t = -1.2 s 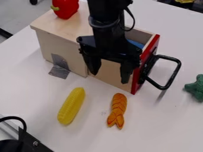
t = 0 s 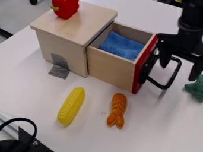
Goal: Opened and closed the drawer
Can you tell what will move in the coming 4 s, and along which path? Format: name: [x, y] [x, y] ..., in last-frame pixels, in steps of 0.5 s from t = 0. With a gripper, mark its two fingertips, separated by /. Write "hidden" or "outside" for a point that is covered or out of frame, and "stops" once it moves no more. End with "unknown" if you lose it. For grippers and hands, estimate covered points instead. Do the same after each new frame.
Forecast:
wooden drawer with red front: [126, 59] [126, 59] [126, 59] [124, 58] [116, 55] [100, 50] [84, 44] [82, 43] [82, 43]
black robot gripper: [164, 68]/[191, 81] [171, 70]/[197, 82] [165, 76]/[187, 86] [163, 81]/[176, 86] [157, 81]/[163, 83] [139, 74]/[145, 76] [119, 66]/[126, 68] [116, 65]/[124, 67] [110, 63]/[128, 67]

